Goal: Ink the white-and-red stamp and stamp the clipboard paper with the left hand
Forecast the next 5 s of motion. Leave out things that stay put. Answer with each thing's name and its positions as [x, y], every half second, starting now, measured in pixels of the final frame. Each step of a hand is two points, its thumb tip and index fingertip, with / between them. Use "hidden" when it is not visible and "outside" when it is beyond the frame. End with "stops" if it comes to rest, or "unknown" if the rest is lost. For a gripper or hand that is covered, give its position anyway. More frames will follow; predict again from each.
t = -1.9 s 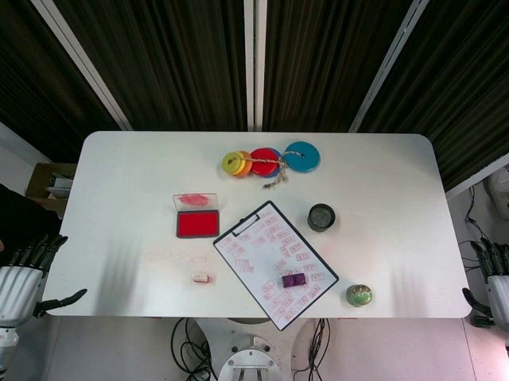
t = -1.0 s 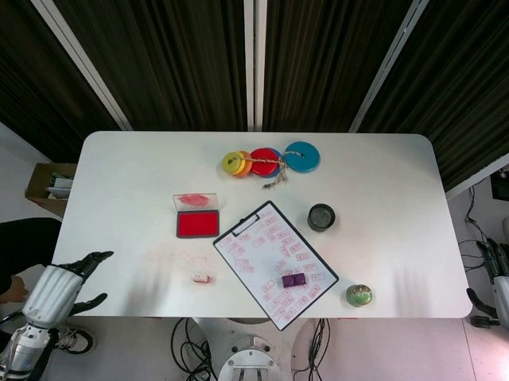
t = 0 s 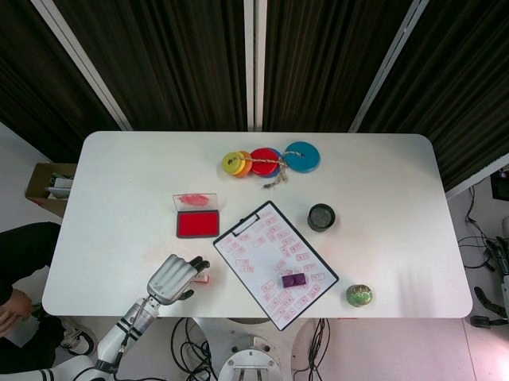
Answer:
white-and-red stamp: [201, 279] [201, 279] [201, 279] [201, 279] [201, 276] [211, 242] [207, 222] [205, 222] [205, 221] [207, 222] [221, 237]
left robot hand: [193, 291]/[209, 265] [196, 285]/[204, 269] [198, 283]/[204, 271] [200, 282]/[204, 273] [201, 280]/[204, 271] [211, 246]/[213, 237] [208, 226]/[211, 216] [206, 226]/[209, 215] [206, 225]/[209, 215] [209, 226]/[210, 216] [222, 242]/[223, 232]

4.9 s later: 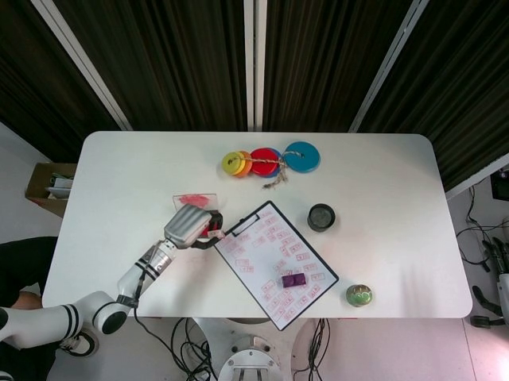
white-and-red stamp: [216, 234] [238, 251] [255, 262] [261, 262] [263, 261] [262, 261] [261, 260] [252, 256] [206, 246] [183, 256] [176, 260]
left robot hand: [217, 239]/[219, 229] [240, 255]/[242, 245] [256, 266]/[260, 257] [263, 267]/[266, 257] [264, 266]/[267, 256] [264, 265]/[265, 256] [263, 264]/[265, 255] [253, 261]/[255, 252] [206, 250]/[206, 241] [182, 261]/[182, 252] [176, 264]/[176, 256]
right robot hand: [473, 287]/[483, 240] [475, 287]/[485, 240] [478, 287]/[489, 241] [482, 287]/[494, 242] [484, 287]/[496, 242] [484, 287]/[495, 242] [484, 287]/[495, 242] [483, 287]/[493, 242] [472, 287]/[481, 242] [467, 288]/[473, 243] [466, 288]/[471, 243]

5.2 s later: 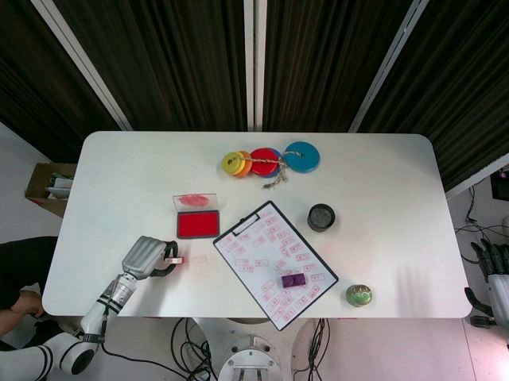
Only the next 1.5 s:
left robot hand: [174, 264]/[175, 256] [173, 262]/[177, 253] [170, 262]/[178, 248] [115, 249]/[113, 221]

